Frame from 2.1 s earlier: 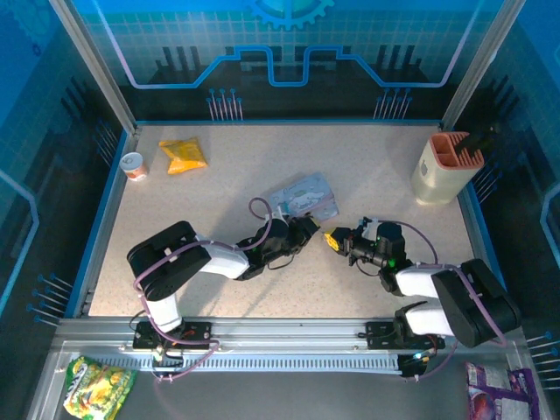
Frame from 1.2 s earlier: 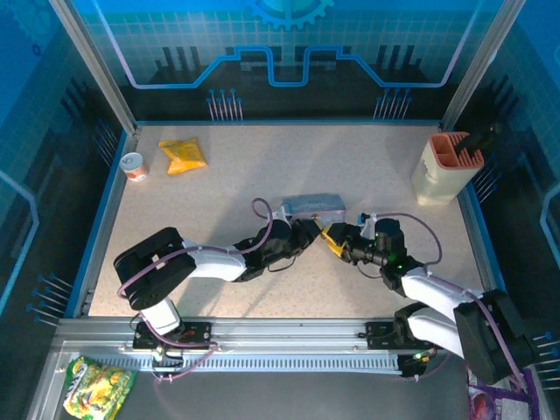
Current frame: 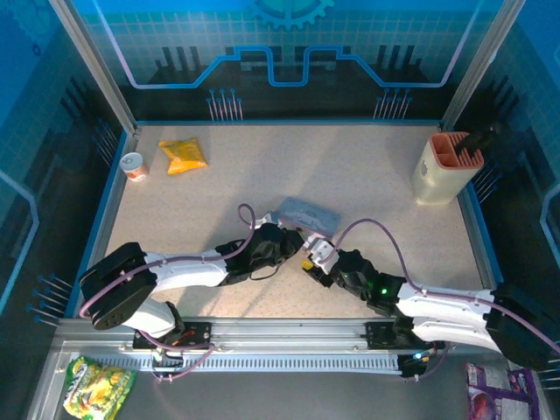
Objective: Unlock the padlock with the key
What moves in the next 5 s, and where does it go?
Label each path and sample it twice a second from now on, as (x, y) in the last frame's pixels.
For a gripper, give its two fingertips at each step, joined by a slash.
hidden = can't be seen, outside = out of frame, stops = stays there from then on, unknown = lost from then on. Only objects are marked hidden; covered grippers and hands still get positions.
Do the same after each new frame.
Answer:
blue cartoon tin box: (307, 223) (307, 224) (307, 224) (307, 225) (309, 225) (312, 223) (310, 221) (307, 220) (303, 219) (305, 212) (306, 209)
small black padlock: (301, 238) (303, 237) (304, 236) (306, 236) (309, 236) (311, 239) (307, 243) (300, 245) (293, 247) (296, 243) (300, 240)
small silver key: (304, 251) (305, 251) (306, 250) (307, 250) (313, 249) (315, 252) (310, 256) (303, 258) (295, 261) (295, 257) (297, 253)
robot's left gripper: (299, 240)/(301, 238) (301, 240)/(302, 239) (304, 239)/(306, 238) (306, 240)/(308, 239) (310, 239)/(312, 238) (311, 244)/(313, 243) (296, 247)/(299, 246) (285, 254)/(296, 252) (247, 226)/(266, 225) (254, 213)/(273, 213) (258, 216)/(277, 216)
robot's right gripper: (305, 259)/(316, 246) (307, 251)/(316, 240) (306, 253)/(313, 245) (308, 250)/(312, 245) (314, 247)/(315, 247) (316, 253)/(316, 253) (317, 264)/(327, 261) (315, 265)/(324, 262) (296, 268)/(306, 264) (314, 237)/(325, 237) (302, 244)/(312, 244)

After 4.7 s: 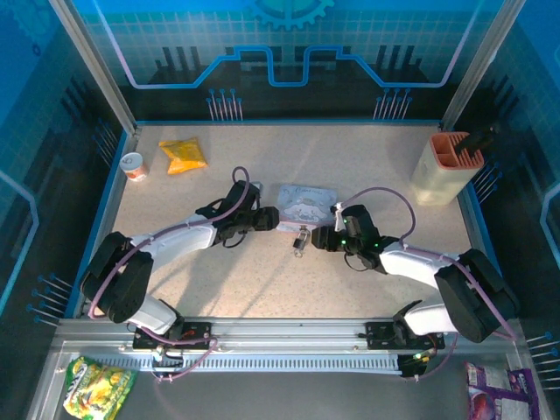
small black padlock: (300, 241) (300, 240) (302, 239) (305, 238) (308, 236) (313, 233) (319, 230) (326, 230) (333, 230) (331, 247) (322, 273)
small silver key: (297, 253) (297, 253) (299, 252) (302, 251) (304, 250) (309, 247) (314, 244) (322, 244) (330, 245) (330, 261) (323, 286)
robot's left gripper: (256, 217)/(274, 217) (260, 214)/(279, 213) (262, 214)/(280, 213) (262, 214)/(279, 212) (265, 216)/(282, 214) (268, 218)/(284, 216) (274, 224)/(291, 222) (276, 224)/(293, 223) (270, 222)/(291, 221) (220, 232)/(242, 233) (205, 239)/(226, 239)
robot's right gripper: (313, 235)/(323, 235) (303, 246)/(313, 247) (296, 242)/(303, 242) (300, 241)/(302, 242) (308, 238)/(309, 239) (312, 235)/(313, 235) (322, 231)/(323, 232) (329, 220)/(330, 221) (335, 216)/(336, 216) (332, 243)/(334, 243) (321, 276)/(322, 275)

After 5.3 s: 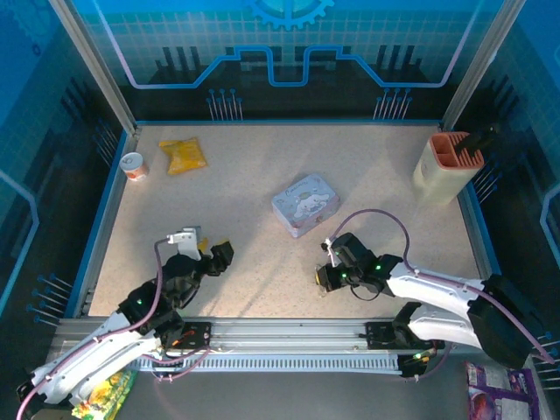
robot's left gripper: (206, 240)/(228, 240) (209, 241)/(231, 242) (197, 227)/(229, 226) (188, 213)/(222, 216) (193, 208)/(228, 217) (183, 208)/(216, 212) (181, 202)/(212, 203) (178, 195)/(208, 193) stops
robot's right gripper: (320, 276)/(321, 276) (320, 275)/(331, 272) (335, 236)/(365, 231) (353, 225)/(386, 217) (355, 225)/(388, 217) (356, 222)/(389, 214) (354, 221)/(387, 212) (358, 215)/(389, 207) (360, 209)/(391, 204) (365, 193)/(396, 191) (365, 193)/(396, 191)

